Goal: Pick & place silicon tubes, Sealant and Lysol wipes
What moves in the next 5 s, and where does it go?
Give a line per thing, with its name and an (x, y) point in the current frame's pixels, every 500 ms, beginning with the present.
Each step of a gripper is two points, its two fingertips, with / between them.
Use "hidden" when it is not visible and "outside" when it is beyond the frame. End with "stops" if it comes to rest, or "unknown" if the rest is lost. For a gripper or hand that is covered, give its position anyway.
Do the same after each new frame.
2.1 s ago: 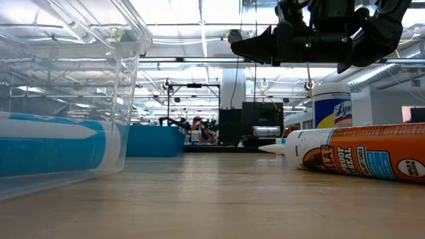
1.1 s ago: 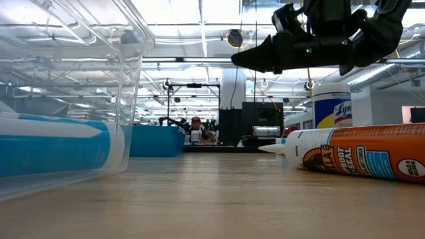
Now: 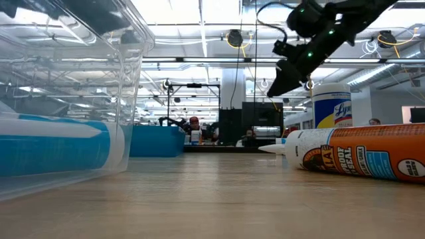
robot's left gripper: (133, 23)/(126, 8) (133, 48)/(131, 36) stops
robot's right gripper: (268, 92)/(274, 92) (286, 123)/(295, 120) (279, 133)/(287, 133) (270, 108)/(273, 119) (319, 113)/(329, 109) (333, 128)/(340, 127) (382, 128)/(390, 126) (382, 134)/(392, 130) (391, 137)/(401, 132) (369, 144)/(388, 138) (355, 158)/(372, 157)

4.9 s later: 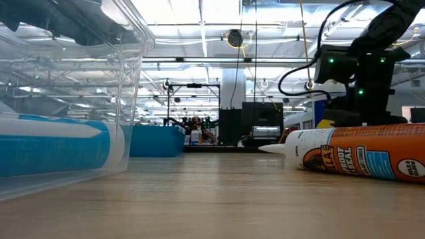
blue and white silicone tube: hidden hidden hidden (313, 117) (311, 109) (310, 104) (310, 104) (310, 104) (305, 101) (285, 87) (265, 73)
robot's left gripper: (133, 48)/(131, 35) (133, 48)/(131, 35) (133, 48)/(131, 35) (133, 48)/(131, 35) (133, 48)/(131, 35) (133, 48)/(131, 35) (133, 48)/(131, 35) (133, 48)/(131, 35) (133, 47)/(131, 35) (136, 34)/(135, 20) (151, 47)/(150, 35)
robot's right gripper: (355, 158)/(374, 157) (334, 153)/(345, 152) (309, 148)/(317, 150) (283, 119)/(288, 123) (272, 81)/(271, 86) (273, 78)/(271, 84) (273, 77)/(271, 83) (273, 78)/(271, 83) (273, 80)/(271, 83) (274, 81)/(271, 84) (256, 59)/(254, 64)

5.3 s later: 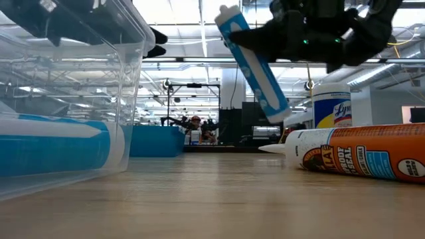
blue and white silicone tube: (254, 64) (247, 37) (240, 22) (233, 23) (231, 24) (226, 29) (210, 36) (190, 42) (177, 60) (175, 94) (174, 94)
robot's left gripper: (168, 50)/(169, 39) (189, 46)/(187, 32) (217, 42)/(215, 31) (238, 35)/(237, 24) (238, 36)/(237, 26) (236, 46)/(234, 43) (197, 21)/(190, 11) outside outside outside outside
robot's right gripper: (229, 37)/(226, 42) outside outside outside outside outside outside outside outside/(203, 10) (212, 64)/(204, 75) (188, 84)/(187, 91)

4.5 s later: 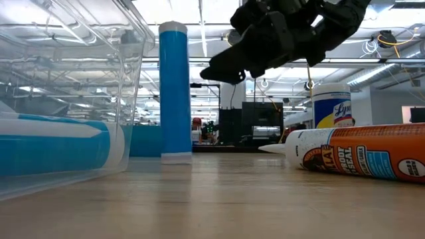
blue and white silicone tube: (175, 94) (174, 94) (173, 94) (174, 94) (188, 36) (191, 19) (190, 18) hidden hidden hidden hidden
robot's left gripper: outside outside outside outside (161, 5)/outside (189, 33)/(192, 23) (197, 37)/(201, 29) (189, 22)/(189, 15) outside outside (65, 23)/outside
robot's right gripper: (212, 64)/(204, 75) (188, 84)/(187, 91) (173, 84)/(174, 92) (169, 85)/(170, 89) (184, 21)/(182, 29) (186, 8)/(184, 16) outside/(184, 7) (186, 11)/(185, 23) (196, 72)/(204, 71) (202, 51)/(209, 49) (219, 22)/(226, 22)

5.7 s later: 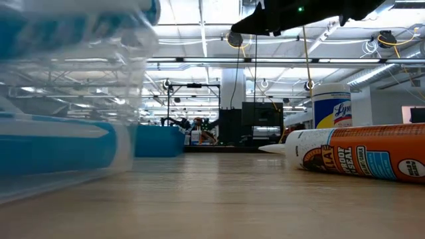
blue and white silicone tube: (60, 23) (60, 71) (60, 90) stops
robot's left gripper: outside outside outside outside (103, 0)/outside (106, 25)/(88, 10) (107, 30)/(90, 16) stops
robot's right gripper: (232, 27)/(238, 29) (234, 29)/(240, 31) (248, 28)/(252, 33) (250, 29)/(254, 35) (250, 29)/(255, 35) (252, 37)/(256, 42) (283, 31)/(277, 51) (383, 62)/(392, 83) outside outside outside

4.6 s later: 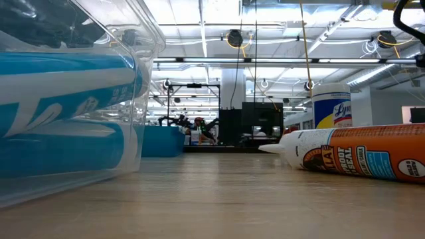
orange and white sealant tube: hidden hidden hidden hidden hidden hidden hidden (401, 125) (393, 105) (370, 65) (315, 20)
orange and white sealant tube: (343, 149) (343, 149) (343, 149) (343, 149) (343, 149) (343, 149) (343, 149) (332, 149) (318, 149) (313, 149) (315, 149)
robot's right gripper: outside outside outside outside outside outside outside outside outside (379, 70)/(393, 82) (299, 33)/(309, 43)

